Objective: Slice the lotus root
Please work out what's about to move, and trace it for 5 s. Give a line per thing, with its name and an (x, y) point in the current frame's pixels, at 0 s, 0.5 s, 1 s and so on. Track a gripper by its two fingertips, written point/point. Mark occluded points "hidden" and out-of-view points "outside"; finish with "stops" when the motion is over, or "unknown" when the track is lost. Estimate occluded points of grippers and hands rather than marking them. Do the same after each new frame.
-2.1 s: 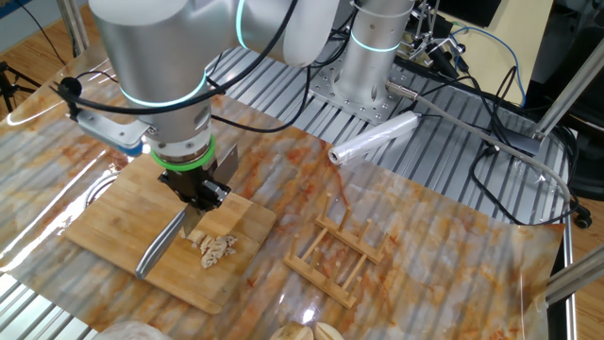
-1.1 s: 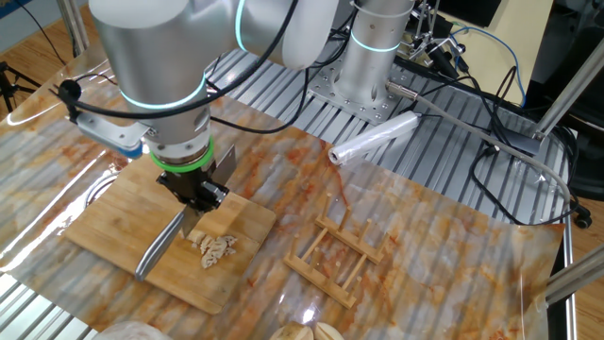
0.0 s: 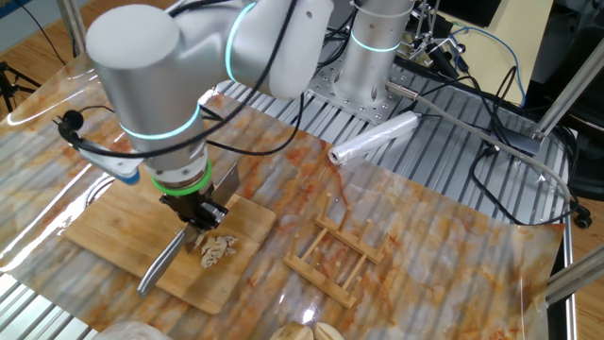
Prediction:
steel cleaver: (193, 226) (190, 217) (186, 209) (186, 212) (188, 224) (189, 227) (190, 226) (189, 220) (186, 216) (183, 218) (179, 219)
gripper: (202, 230)/(202, 230) (204, 220)/(204, 220) (196, 213)/(196, 213) (195, 213)/(194, 212) (196, 229)/(195, 228) (197, 230)/(196, 230) (199, 231)/(199, 231) (199, 224)/(199, 224) (192, 216)/(191, 215) stops

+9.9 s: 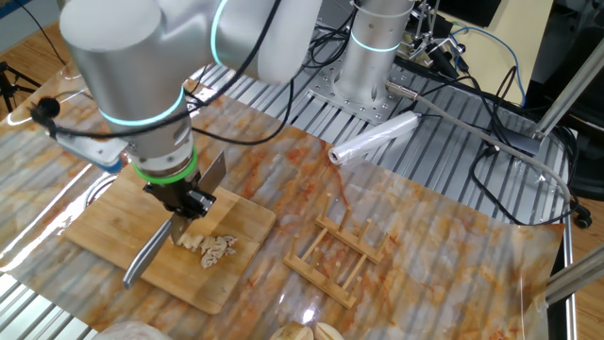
gripper: (188, 217)/(188, 217) (183, 213)/(182, 213) (182, 215)/(181, 214) (181, 214)/(180, 214) (180, 220)/(180, 220) (184, 228)/(184, 228) (185, 228)/(184, 227) (182, 216)/(182, 216) (177, 216)/(177, 216) (177, 217)/(176, 217) (178, 224)/(177, 224)

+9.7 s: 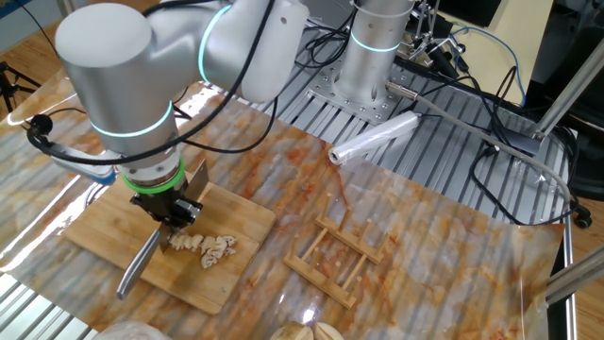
steel cleaver: (168, 225) (166, 222) (166, 217) (175, 211) (206, 208) (252, 201) (286, 201) (308, 201) (310, 214) (312, 227) (312, 231)
gripper: (176, 228)/(175, 228) (175, 228)/(175, 227) (173, 220)/(173, 220) (180, 215)/(179, 215) (213, 211)/(212, 211) (256, 205)/(256, 205) (287, 205)/(286, 205) (310, 207)/(310, 207) (319, 216)/(318, 216) (317, 228)/(317, 228) (314, 242)/(314, 242)

